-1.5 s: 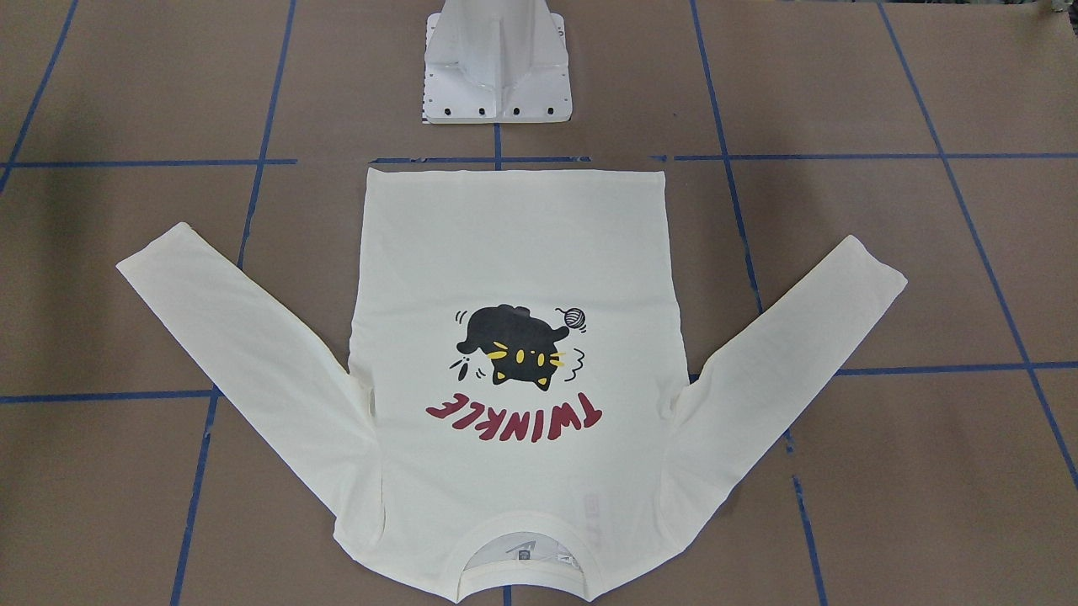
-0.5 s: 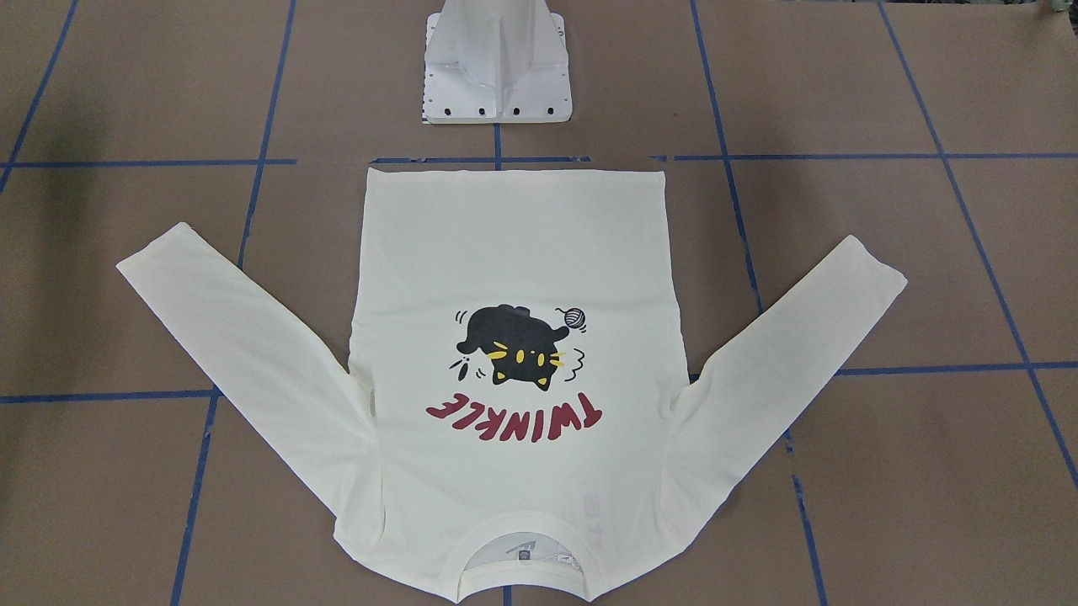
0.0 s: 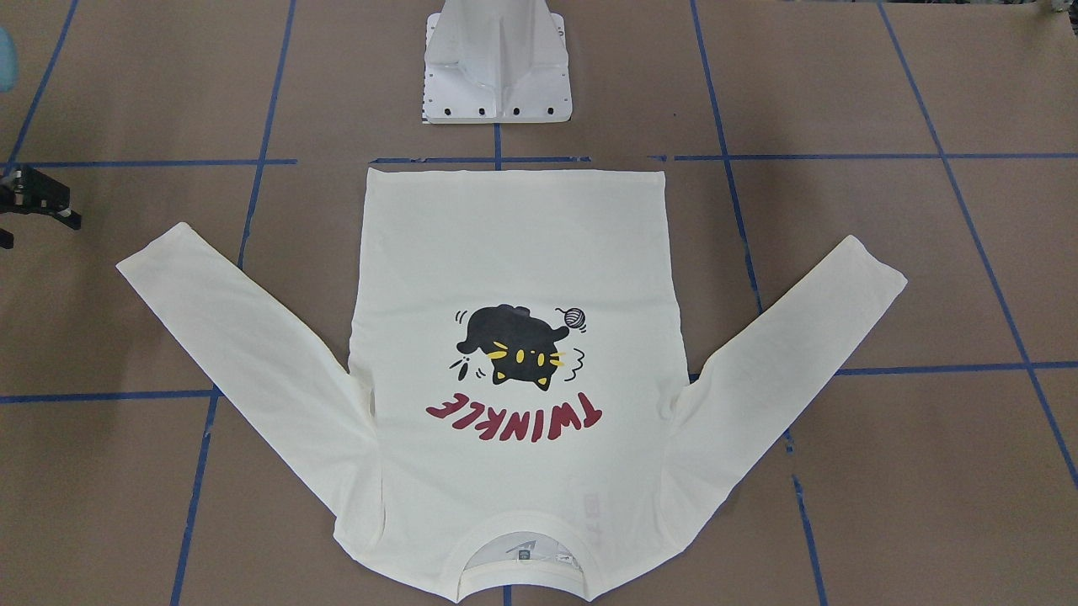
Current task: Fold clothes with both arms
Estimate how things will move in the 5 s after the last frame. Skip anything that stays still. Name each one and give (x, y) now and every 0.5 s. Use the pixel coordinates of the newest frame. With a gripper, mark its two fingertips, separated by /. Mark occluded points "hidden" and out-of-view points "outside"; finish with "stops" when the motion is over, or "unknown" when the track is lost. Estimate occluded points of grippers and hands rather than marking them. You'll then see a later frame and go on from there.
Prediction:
robot's right gripper: (74, 227)/(11, 244) (160, 231)/(103, 248) (158, 251)/(104, 260) (165, 261)/(125, 264) (148, 254)/(144, 255) (140, 250)/(140, 250) (144, 262)/(117, 263) (143, 271)/(109, 273) (127, 269)/(126, 269) (174, 261)/(174, 261) (328, 296)/(328, 296)

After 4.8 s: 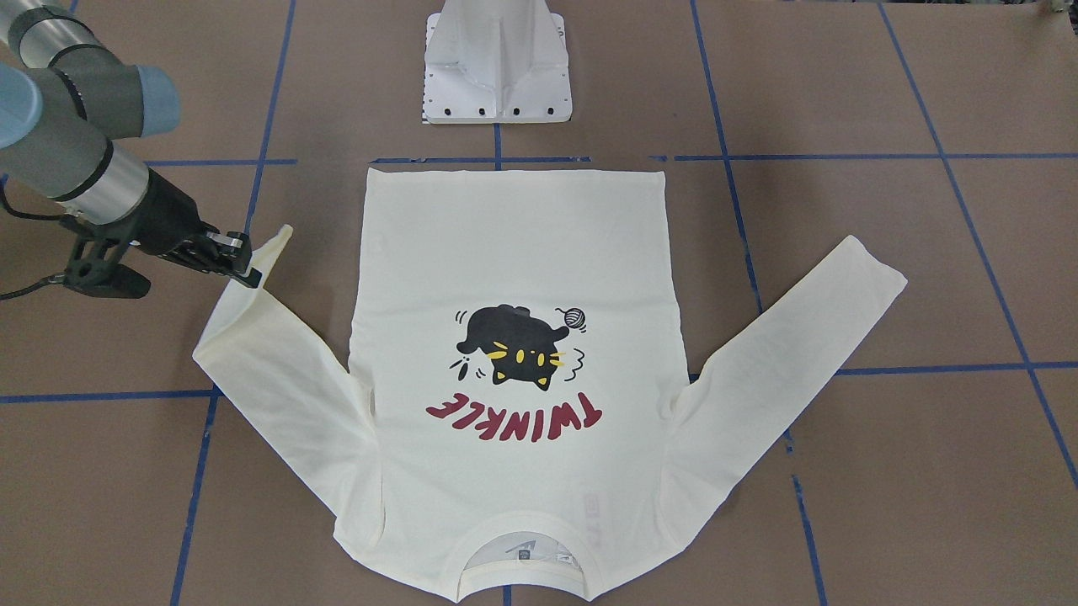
white long-sleeve shirt: (526, 382) (537, 383) (548, 383) (559, 384) (559, 384) (559, 384) (559, 384) (559, 384) (556, 384) (541, 385) (525, 387)
robot's left gripper: outside outside outside outside/(1037, 200) (966, 253)/(914, 247) (953, 279)/(905, 277) (920, 283)/(881, 280) (898, 284)/(895, 283) (867, 265)/(867, 265) (736, 271)/(735, 271) (477, 315)/(476, 315)
robot's right gripper: (253, 282)/(253, 282) (468, 334)/(467, 334) (680, 316)/(678, 316) (739, 300)/(681, 304) (593, 331)/(527, 329) (484, 336)/(423, 334) (477, 333)/(416, 331) (480, 328)/(418, 327) (468, 328)/(407, 327) (345, 329)/(286, 330) (213, 330)/(155, 334)

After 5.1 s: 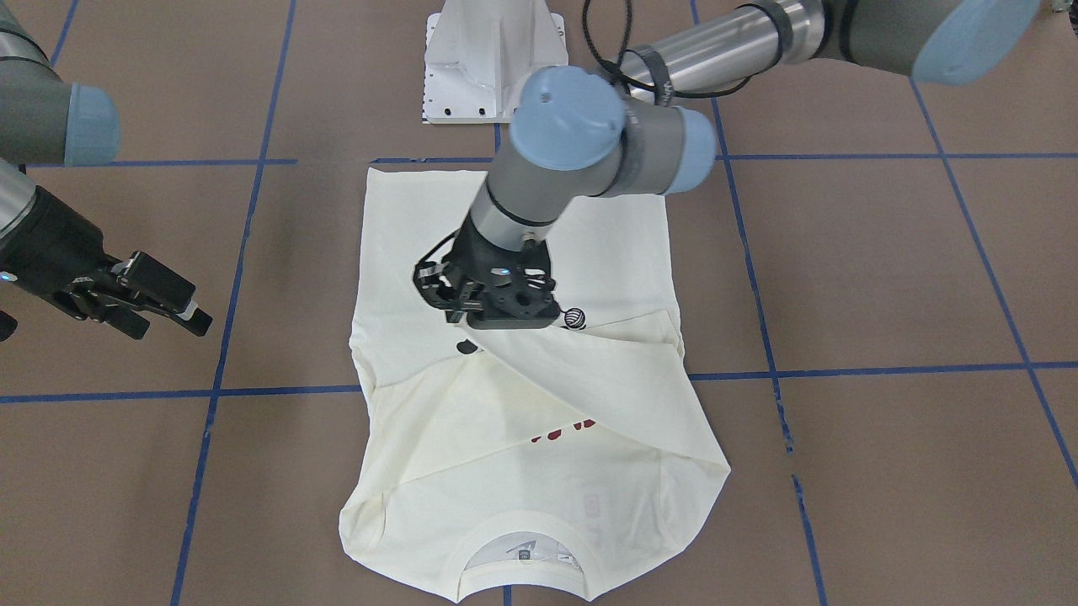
robot's left gripper: (455, 317)/(455, 317) (378, 320)/(375, 320) (443, 308)/(389, 301) (581, 266)/(532, 256) (609, 256)/(562, 247) (611, 257)/(565, 249) (612, 258)/(565, 250) (619, 246)/(577, 247) (675, 201)/(642, 212) (683, 185)/(654, 200) (673, 178)/(649, 190)
robot's right gripper: (207, 330)/(149, 334) (191, 332)/(134, 335) (262, 321)/(205, 321) (354, 239)/(310, 232) (391, 185)/(355, 176) (394, 173)/(361, 165) (380, 173)/(373, 171) (379, 166)/(378, 166) stops

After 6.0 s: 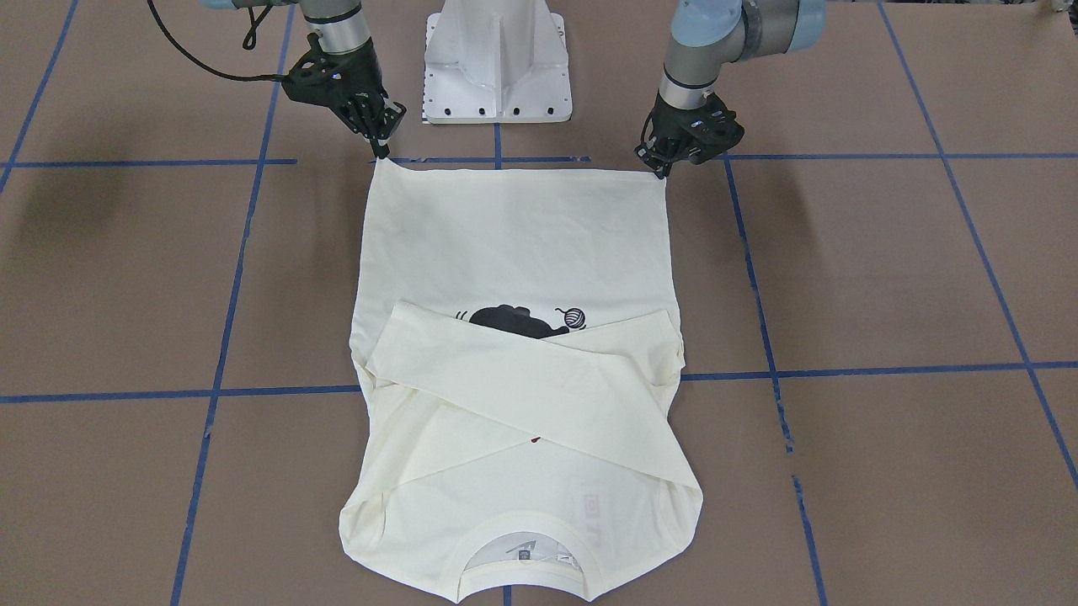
white long-sleeve shirt: (520, 387) (520, 359) (520, 331) (522, 334) (526, 363) (529, 382) (532, 394) stops
robot's left gripper: (663, 175)/(657, 178) (654, 168)/(653, 168) (635, 110)/(635, 110) (629, 110)/(628, 110) (658, 222)/(657, 222) (715, 341)/(714, 341) (729, 400)/(728, 400) (731, 411)/(730, 412) (728, 411)/(717, 416) (728, 381)/(701, 390) (729, 370)/(702, 378)
robot's right gripper: (384, 158)/(384, 158) (384, 156)/(384, 156) (375, 116)/(374, 116) (364, 121)/(363, 120) (375, 236)/(375, 236) (346, 360)/(345, 360) (359, 437)/(358, 437) (366, 459)/(365, 459) (372, 464)/(363, 460) (384, 390)/(348, 379) (377, 323)/(343, 306)

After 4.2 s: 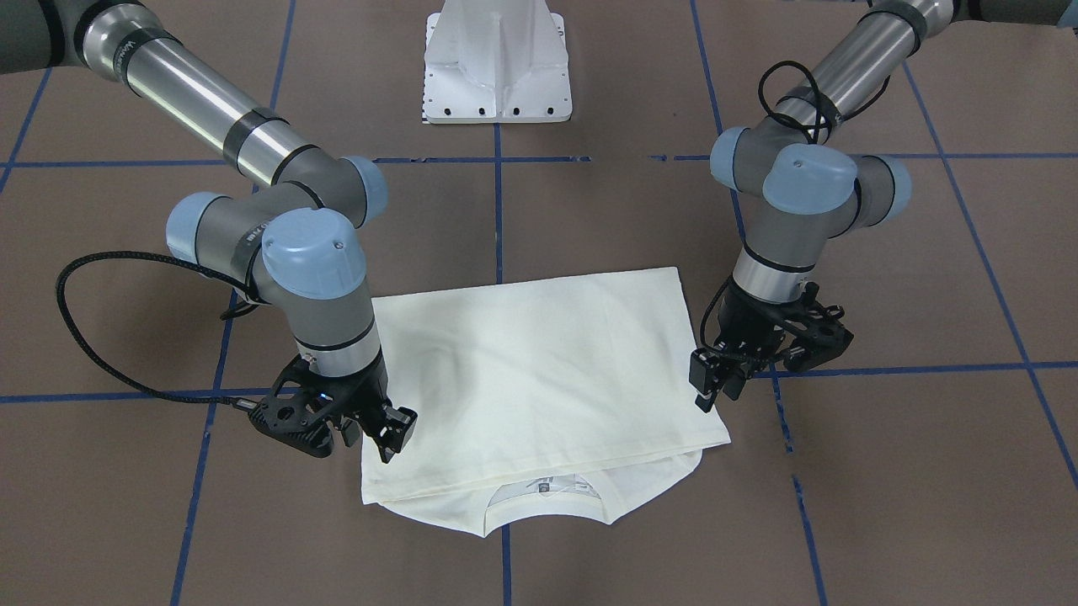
white long-sleeve shirt: (532, 396) (532, 396) (532, 396) (532, 396) (532, 396) (532, 396) (532, 396) (487, 354) (436, 277) (411, 232) (411, 232)
robot's left gripper: (728, 398)/(703, 408) (728, 375)/(701, 384) (728, 369)/(701, 377) (727, 368)/(701, 377) (729, 368)/(702, 376) (729, 367)/(702, 375) (730, 364)/(704, 372) (710, 344)/(684, 349) (654, 276)/(627, 276) (611, 209)/(575, 212) (585, 179)/(549, 190)
robot's right gripper: (387, 454)/(357, 442) (376, 343)/(340, 331) (383, 309)/(352, 290) (374, 306)/(346, 285) (372, 309)/(347, 290) (371, 311)/(350, 296) (366, 303)/(365, 303) (343, 249)/(343, 249) (348, 88)/(347, 87) (366, 50)/(338, 44) (354, 127)/(312, 114)

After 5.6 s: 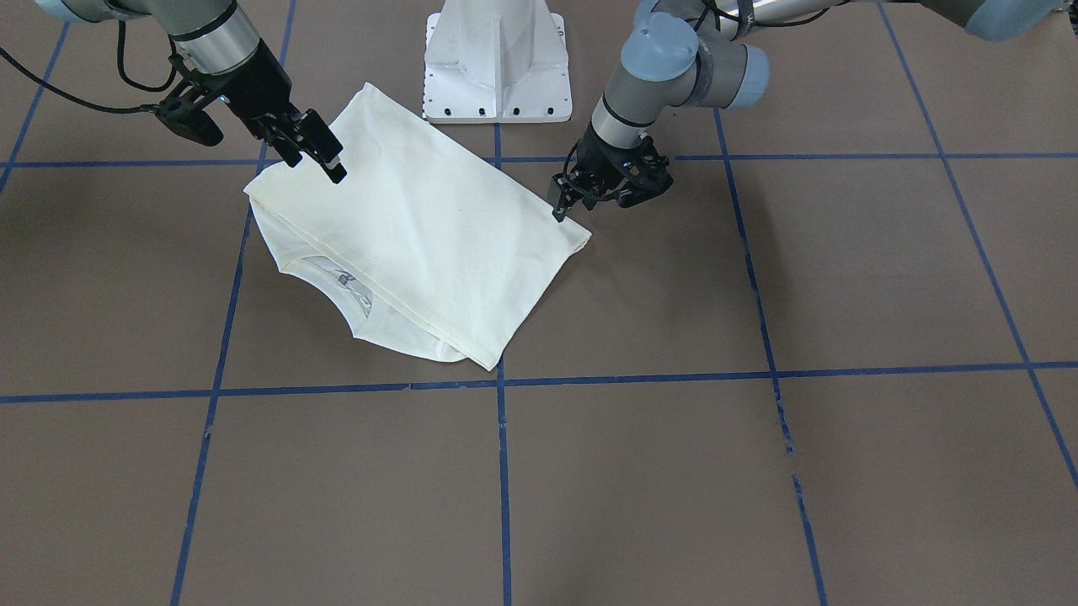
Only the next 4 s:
white long-sleeve shirt: (411, 232) (413, 234) (414, 235) (443, 273) (477, 319) (509, 360) stops
robot's left gripper: (585, 208)/(557, 218) (584, 221)/(562, 230) (580, 238)/(575, 240) (607, 284)/(606, 285) (617, 441)/(615, 442) (642, 417)/(615, 428) (664, 364)/(637, 372) stops
robot's right gripper: (341, 180)/(300, 165) (343, 187)/(302, 172) (343, 188)/(302, 173) (345, 187)/(304, 172) (359, 180)/(317, 167) (416, 177)/(373, 168) (454, 205)/(418, 192) (444, 224)/(417, 213) (431, 218)/(428, 217)

